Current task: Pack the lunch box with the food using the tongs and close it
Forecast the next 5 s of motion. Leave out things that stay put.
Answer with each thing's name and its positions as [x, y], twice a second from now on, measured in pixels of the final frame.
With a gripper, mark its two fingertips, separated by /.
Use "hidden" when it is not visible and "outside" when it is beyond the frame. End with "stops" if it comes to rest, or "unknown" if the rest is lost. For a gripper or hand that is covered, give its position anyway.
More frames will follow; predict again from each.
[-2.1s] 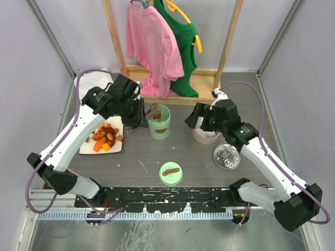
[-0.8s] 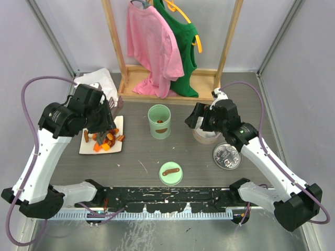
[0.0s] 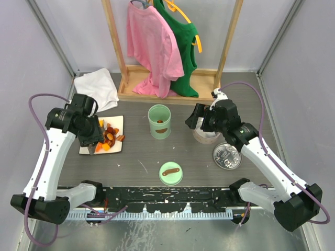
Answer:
metal tongs: [97, 136] [95, 134] [94, 131] [93, 128] [91, 127] [91, 126] [92, 128] [92, 128] [90, 128] [89, 125] [94, 120]
yellow food piece: [100, 125] [100, 125] [100, 125] [100, 125] [98, 126] [97, 127] [96, 127] [96, 127] [94, 125] [95, 120] [103, 111]
robot's left gripper: [94, 145]/[102, 142] [95, 142]/[103, 139] [92, 140]/[100, 137] [91, 134]/[99, 132] [89, 132]/[97, 130] [89, 133]/[98, 130] [90, 135]/[99, 132] [91, 135]/[98, 133] [88, 135]/[94, 133] [84, 131]/[91, 129] [91, 128]/[98, 126]

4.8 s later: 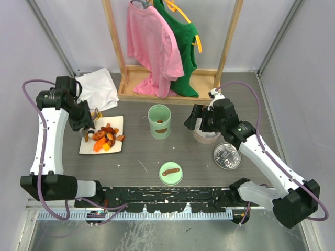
metal tongs: [90, 122] [105, 116] [123, 116] [136, 118] [146, 121] [148, 121] [144, 118] [106, 121] [92, 126] [87, 125] [88, 124]
yellow food piece: [96, 115] [118, 106] [140, 105] [150, 110] [158, 114] [159, 114] hidden hidden hidden hidden hidden
robot's left gripper: [87, 130]/[94, 127] [105, 123]/[111, 121] [122, 124]/[129, 123] [134, 125]/[140, 124] [143, 129]/[149, 130] [142, 127]/[150, 128] [138, 124]/[147, 125] [102, 127]/[111, 124] [86, 134]/[95, 132] [85, 130]/[94, 129] [86, 130]/[94, 128]

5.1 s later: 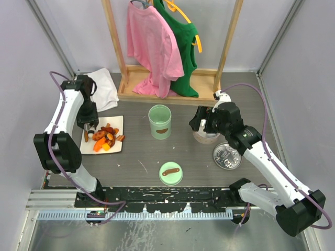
metal tongs: [88, 124] [88, 126] [88, 127] [94, 127] [108, 124] [123, 122] [141, 122] [144, 123] [145, 124] [138, 123] [100, 129]
sushi roll piece: hidden hidden hidden hidden hidden [140, 105] [154, 110] [158, 112] [159, 114] [158, 121] [158, 121]
robot's left gripper: [86, 130]/[94, 129] [88, 133]/[94, 132] [87, 135]/[93, 134] [89, 133]/[94, 131] [96, 128]/[101, 126] [123, 128]/[128, 127] [138, 132]/[143, 131] [142, 131]/[147, 131] [142, 132]/[148, 132] [136, 128]/[143, 128] [99, 132]/[107, 129]

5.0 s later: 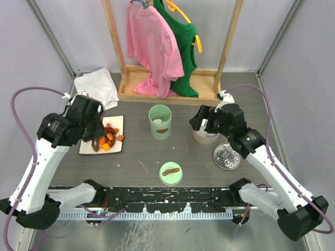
metal tongs: [96, 130] [89, 135] [86, 134] [86, 136] [87, 137] [88, 137] [89, 137] [91, 135] [94, 129] [106, 122] [129, 126]
small brown sausage: hidden hidden [86, 136] [86, 136] hidden hidden hidden hidden [101, 112] [117, 103] [149, 104]
robot's left gripper: [97, 134]/[104, 131] [86, 144]/[93, 141] [82, 143]/[90, 142] [82, 145]/[89, 145] [83, 145]/[90, 145] [84, 146]/[91, 145] [85, 147]/[91, 147] [82, 142]/[87, 141] [90, 136]/[95, 135] [108, 129]/[112, 127] [130, 133]/[133, 132]
robot's right gripper: [190, 121]/[207, 122] [193, 120]/[211, 120] [194, 120]/[213, 120] [195, 120]/[213, 119] [194, 119]/[213, 119] [194, 119]/[212, 119] [194, 119]/[212, 119] [194, 119]/[213, 118] [194, 118]/[213, 119] [192, 118]/[209, 120] [190, 119]/[207, 122]

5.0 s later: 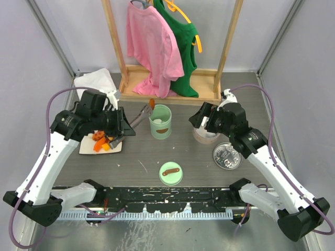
metal tongs: [131, 126] [140, 130] [142, 128] [133, 125] [103, 126] [86, 130] [86, 129] [88, 131] stops
small brown sausage: [152, 104] [160, 113] [162, 115] [163, 121] stops
robot's left gripper: [131, 133]/[134, 133] [139, 138]/[143, 138] [139, 136]/[144, 136] [134, 131]/[140, 131] [104, 130]/[111, 129] [85, 139]/[92, 137] [85, 138]/[92, 137] [86, 141]/[93, 140] stops

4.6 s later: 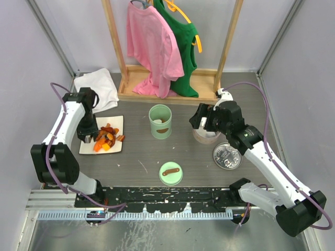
metal tongs: [90, 133] [88, 132] [87, 130] [92, 128] [102, 122] [118, 120] [134, 121] [143, 123] [147, 123] [148, 123] [132, 117]
sushi roll piece: hidden hidden hidden [98, 117] [110, 109] [132, 104] [150, 107] [159, 110] [160, 113] [160, 120] [159, 122]
robot's left gripper: [86, 142]/[93, 141] [86, 142]/[92, 141] [85, 138]/[90, 136] [87, 135]/[93, 133] [102, 130]/[107, 127] [119, 126]/[123, 124] [134, 128]/[138, 128] [143, 130]/[148, 130] [145, 131]/[151, 131] [144, 130]/[151, 130] [131, 123]/[139, 123]

